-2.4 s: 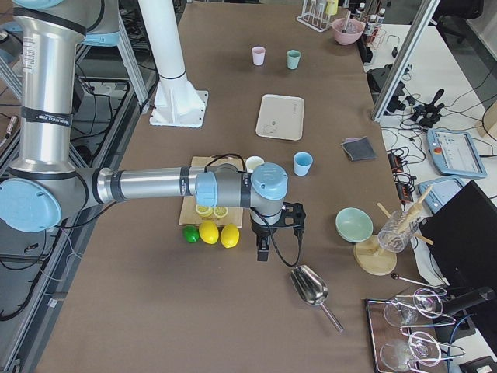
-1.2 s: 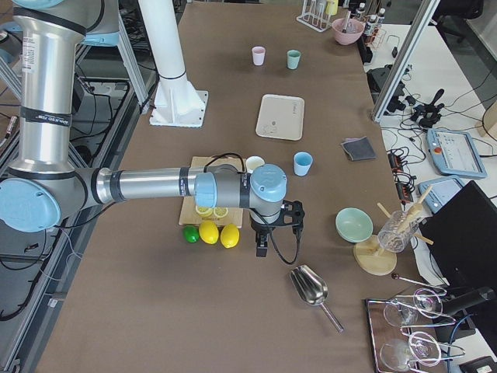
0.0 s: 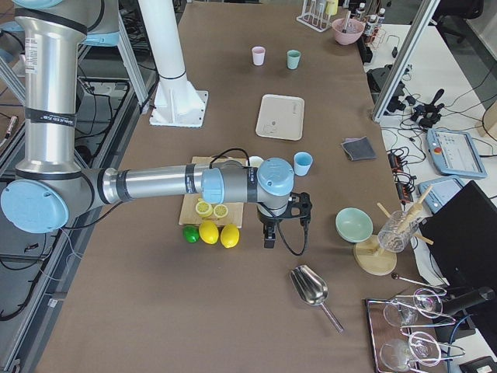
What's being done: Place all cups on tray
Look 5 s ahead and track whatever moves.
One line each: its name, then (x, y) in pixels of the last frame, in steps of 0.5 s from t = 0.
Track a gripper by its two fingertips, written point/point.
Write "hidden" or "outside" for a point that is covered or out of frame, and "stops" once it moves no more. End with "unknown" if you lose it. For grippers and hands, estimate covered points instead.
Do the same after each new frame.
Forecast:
pink cup: (259, 55) (259, 55) (259, 55) (259, 55) (259, 55) (259, 55) (259, 55) (260, 56) (266, 61) (274, 65) (276, 68)
robot's left gripper: outside (285, 3)/(283, 7) (277, 24)/(275, 30) (265, 39)/(263, 45) (259, 40)/(257, 46) (260, 43)/(257, 49) (260, 47)/(259, 51) (261, 52)/(261, 52) (265, 56)/(265, 57) (273, 61)/(273, 61) (277, 61)/(277, 62)
robot's right gripper: (268, 215)/(268, 242) (267, 218)/(267, 245) (269, 217)/(269, 244) (270, 219)/(271, 245) (275, 193)/(274, 218) (275, 170)/(273, 194) (274, 162)/(272, 185) (273, 161)/(271, 183) (273, 161)/(270, 182) (267, 157)/(265, 175) (258, 159)/(256, 176)

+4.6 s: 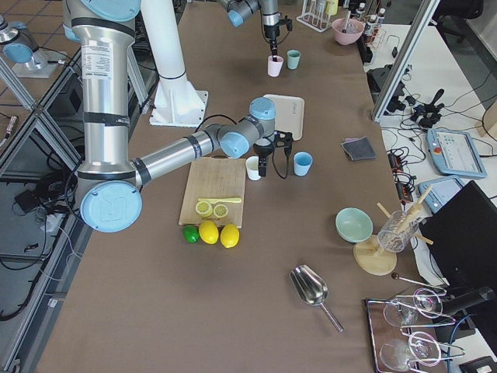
pink cup: (275, 66) (276, 69) (277, 71) (277, 74) (277, 80) hidden hidden hidden hidden hidden hidden
white cup: (255, 168) (255, 168) (255, 168) (255, 166) (258, 157) (262, 146) (267, 134) (269, 123) (269, 112) (270, 112) (269, 116)
robot's left gripper: (274, 61)/(274, 61) (277, 61)/(277, 62) (277, 62)/(278, 62) (276, 69)/(276, 69) (277, 73)/(277, 74) (273, 82)/(273, 82) (271, 88)/(271, 89) (272, 90)/(272, 91) (274, 75)/(274, 82) (290, 50)/(289, 58) (297, 42)/(295, 50)
robot's right gripper: (265, 157)/(263, 175) (257, 160)/(255, 177) (254, 165)/(252, 182) (254, 173)/(254, 176) (255, 165)/(255, 166) (262, 150)/(262, 151) (267, 140)/(267, 141) (270, 130)/(269, 130) (269, 117)/(269, 117) (269, 116)/(269, 116) (267, 122)/(267, 122)

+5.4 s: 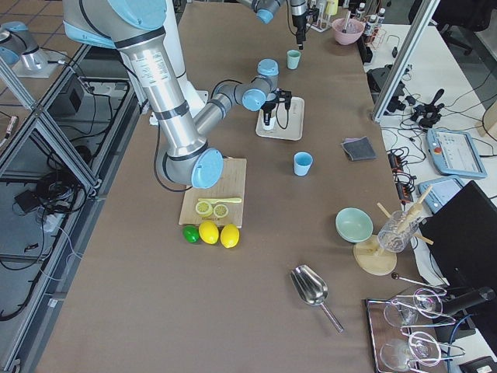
green cup: (294, 59) (294, 59) (294, 59) (294, 59) (294, 59) hidden hidden hidden (299, 75) (294, 82) (289, 89)
blue cup: (303, 163) (303, 163) (303, 163) (303, 163) (303, 163) (303, 163) (303, 163) (303, 163) (303, 163) (305, 156) (307, 148)
robot's left gripper: (303, 41)/(300, 49) (305, 37)/(302, 45) (303, 39)/(300, 47) (300, 43)/(296, 51) (295, 52)/(292, 58) (294, 56)/(294, 56) (304, 56)/(304, 57) (300, 70)/(300, 70) (298, 72)/(298, 72) (295, 75)/(295, 76) (287, 85)/(287, 86)
robot's right gripper: (267, 124)/(267, 125) (267, 126)/(267, 126) (267, 126)/(267, 128) (271, 119)/(270, 128) (281, 108)/(279, 124) (292, 109)/(290, 125) (300, 128)/(301, 145) (304, 154)/(307, 170) (300, 161)/(302, 177) (299, 163)/(300, 168) (306, 155)/(306, 156)

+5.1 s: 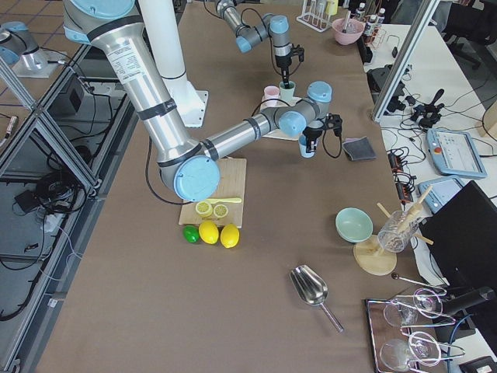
green cup: (287, 91) hidden hidden hidden hidden hidden hidden hidden (295, 98) stops
blue cup: (308, 146) (306, 137) (305, 129) (301, 123) (295, 120) (294, 121) hidden hidden hidden (295, 122) (295, 122)
robot's left gripper: (286, 87)/(286, 87) (290, 91)/(290, 91) (293, 93)/(293, 95) (299, 77)/(299, 84) (306, 54)/(305, 62) (308, 45)/(306, 53) (311, 40)/(309, 49) (310, 23)/(306, 31) (308, 4)/(305, 12) outside/(297, 6) outside
robot's right gripper: (307, 152)/(307, 152) (308, 142)/(308, 142) (306, 136)/(306, 136) (300, 127)/(300, 127) (293, 124)/(293, 125) (292, 126)/(292, 127) (299, 117)/(299, 123) (313, 111)/(313, 128) (318, 147)/(318, 166) (320, 189)/(320, 211) (311, 230)/(311, 256)

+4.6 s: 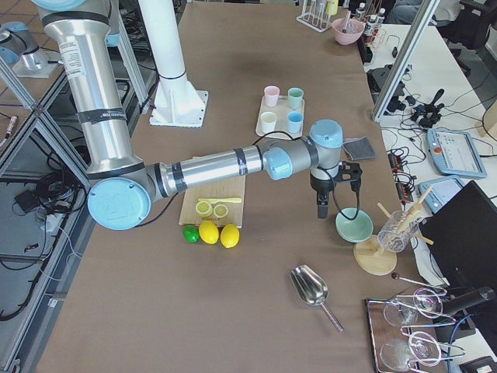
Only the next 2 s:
robot's left gripper: outside/(297, 4) outside outside stops
robot's right gripper: (321, 196)/(321, 219) (306, 235)/(306, 262) (289, 247)/(286, 275) (287, 246)/(284, 274) (292, 240)/(289, 268)

